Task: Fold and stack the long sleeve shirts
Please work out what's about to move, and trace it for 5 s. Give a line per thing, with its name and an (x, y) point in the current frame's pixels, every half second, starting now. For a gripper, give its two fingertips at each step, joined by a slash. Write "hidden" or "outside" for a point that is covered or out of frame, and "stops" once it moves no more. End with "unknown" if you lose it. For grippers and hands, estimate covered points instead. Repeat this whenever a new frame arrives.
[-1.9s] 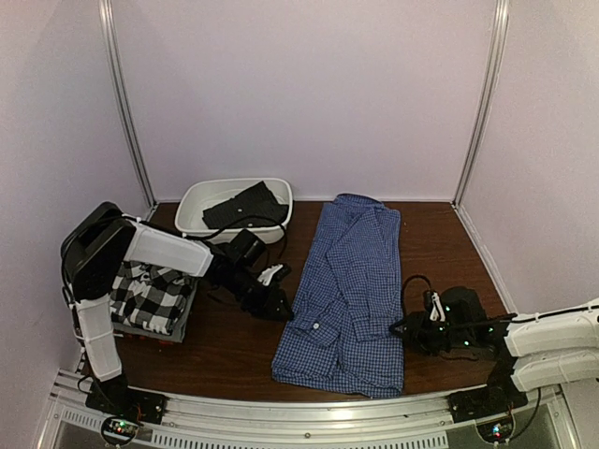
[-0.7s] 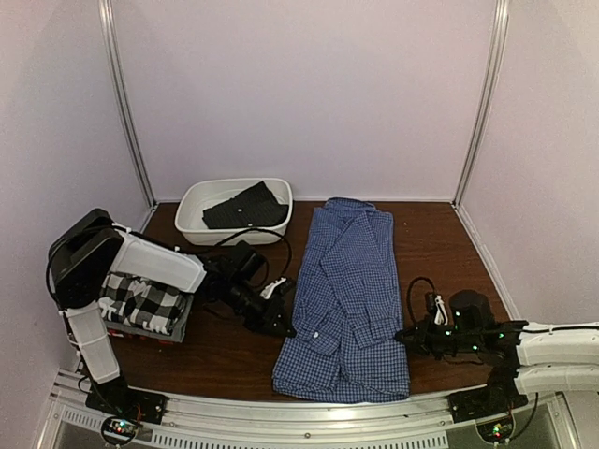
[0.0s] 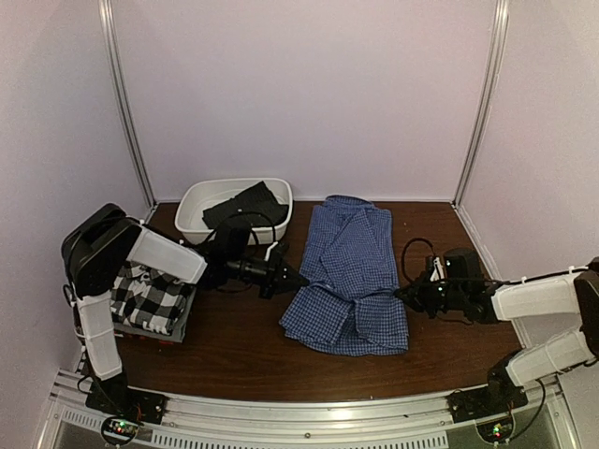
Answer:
blue checked long sleeve shirt: (349, 281) (349, 275) (349, 271) (349, 271) (348, 272) (349, 268) (350, 257) stops
robot's left gripper: (307, 284)/(307, 284) (305, 279)/(308, 273) (296, 278)/(308, 264) (284, 309)/(298, 300) (292, 323)/(302, 318) (303, 316)/(304, 316) (310, 255)/(310, 255) (314, 247)/(315, 246) (307, 234)/(320, 226) (307, 229)/(318, 224) (290, 253)/(297, 250)
robot's right gripper: (395, 294)/(395, 294) (387, 280)/(391, 285) (393, 269)/(404, 280) (395, 300)/(410, 310) (388, 315)/(401, 321) (388, 311)/(390, 312) (393, 258)/(394, 258) (389, 242)/(392, 244) (391, 225)/(409, 236) (346, 241)/(362, 244) (334, 246)/(344, 249)

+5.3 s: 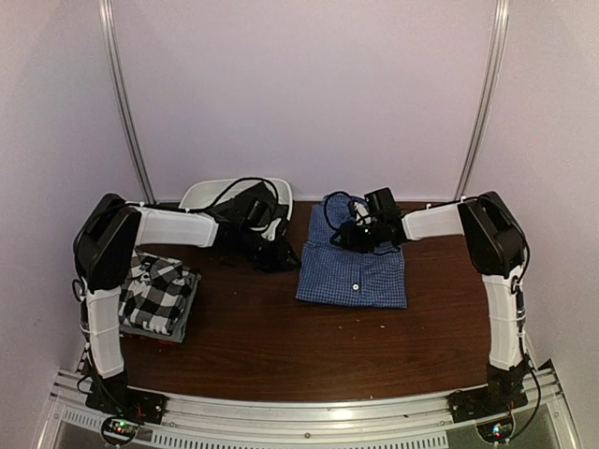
robot's left gripper: (294, 269)/(301, 266) (311, 275)/(318, 273) (301, 297)/(308, 296) (303, 289)/(310, 288) (300, 281)/(307, 280) (294, 280)/(301, 279) (291, 286)/(297, 285) (288, 291)/(295, 290) (292, 301)/(298, 300) (294, 307)/(299, 307) (298, 294)/(302, 294)
robot's right gripper: (332, 240)/(343, 244) (352, 232)/(363, 237) (367, 261)/(378, 266) (376, 280)/(387, 286) (398, 286)/(409, 293) (399, 255)/(405, 259) (388, 255)/(393, 257) (393, 249)/(401, 253) (398, 293)/(407, 296) stops

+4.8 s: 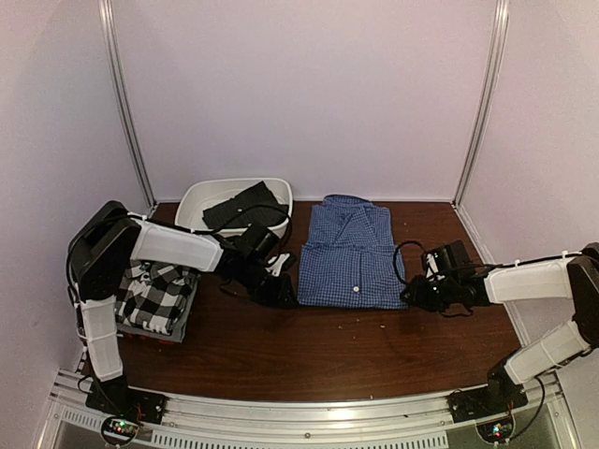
blue checked long sleeve shirt: (351, 254) (351, 254) (351, 255) (351, 255) (351, 255) (351, 255) (351, 258) (348, 273) (348, 280) (355, 274) (355, 276)
robot's left gripper: (293, 306)/(297, 306) (311, 287)/(315, 287) (306, 306)/(309, 306) (300, 305)/(303, 305) (293, 308)/(297, 308) (295, 308)/(301, 308) (299, 308)/(299, 308) (288, 317)/(288, 317) (276, 325)/(276, 325) (304, 242)/(304, 242) (309, 262)/(309, 262)
robot's right gripper: (400, 296)/(409, 300) (397, 298)/(406, 301) (398, 300)/(407, 303) (400, 305)/(408, 308) (403, 305)/(407, 307) (401, 306)/(404, 306) (402, 306)/(402, 306) (404, 317)/(404, 317) (409, 329)/(409, 329) (412, 252)/(412, 252) (393, 260)/(393, 260)

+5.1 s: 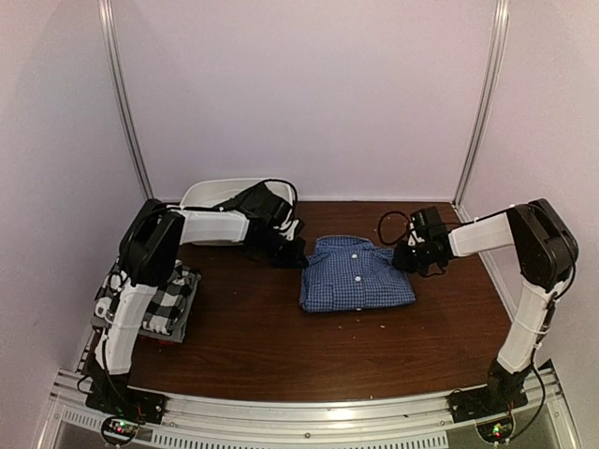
blue checked long sleeve shirt: (355, 276) (342, 323) (343, 309) (340, 304) stops
robot's left gripper: (308, 267)/(308, 267) (285, 297)/(285, 297) (282, 279)/(282, 279) (275, 281)/(278, 281) (268, 253)/(279, 252) (315, 277)/(322, 277) (322, 278)/(329, 279) (319, 276)/(326, 276) stops
robot's right gripper: (394, 264)/(394, 264) (390, 288)/(391, 288) (385, 260)/(385, 260) (379, 259)/(390, 261) (353, 254)/(370, 254) (344, 266)/(360, 264) (349, 263)/(364, 265) (348, 250)/(366, 251) (338, 312)/(361, 309) (331, 323)/(357, 318) (357, 312)/(378, 310)

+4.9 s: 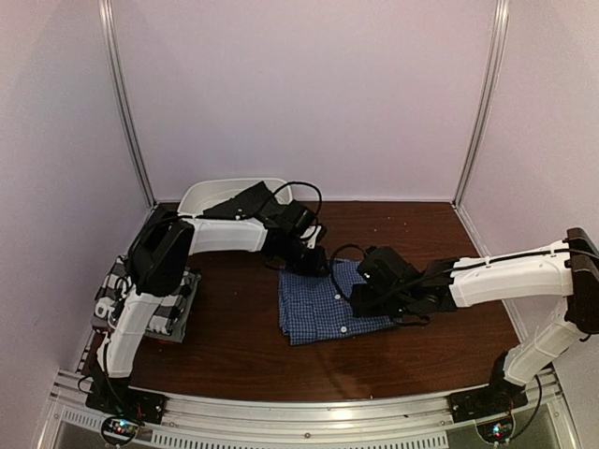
blue checked long sleeve shirt: (337, 300) (337, 300) (337, 300) (337, 300) (337, 300) (338, 300) (340, 300) (330, 302) (302, 306) (278, 297) (261, 273)
robot's left gripper: (321, 273)/(328, 273) (322, 272)/(328, 272) (317, 259)/(327, 259) (278, 279)/(291, 277) (273, 301)/(289, 297) (278, 312)/(295, 307) (295, 313)/(300, 311) (290, 304)/(290, 303) (259, 301)/(260, 301) (243, 284)/(244, 284) (272, 231)/(273, 231)
robot's right gripper: (350, 302)/(372, 301) (361, 325)/(381, 325) (366, 299)/(386, 301) (383, 281)/(402, 286) (380, 284)/(399, 287) (380, 283)/(398, 287) (379, 285)/(397, 289) (378, 286)/(396, 290) (336, 290)/(347, 291) (307, 307)/(315, 307) (250, 296)/(256, 298)

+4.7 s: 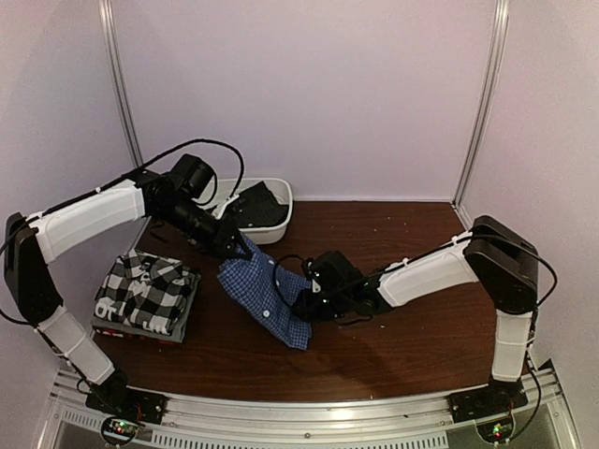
blue checked long sleeve shirt: (271, 292) (257, 263) (269, 279) (285, 299) (295, 307) (296, 307) (302, 309) (313, 313) stops
robot's left gripper: (249, 258)/(250, 257) (278, 246)/(279, 246) (284, 255)/(284, 255) (311, 283)/(319, 281) (295, 277)/(312, 274) (242, 298)/(255, 297) (254, 312)/(266, 312) (263, 320)/(275, 320) (261, 293)/(271, 292) (258, 297)/(267, 296) (247, 282)/(258, 281)
robot's right gripper: (293, 310)/(301, 310) (245, 295)/(251, 298) (268, 304)/(275, 308) (331, 283)/(341, 290) (342, 280)/(359, 286) (338, 302)/(352, 305) (348, 311)/(351, 312) (380, 308)/(385, 309) (340, 312)/(347, 312) (341, 332)/(348, 332) (355, 298)/(374, 302)

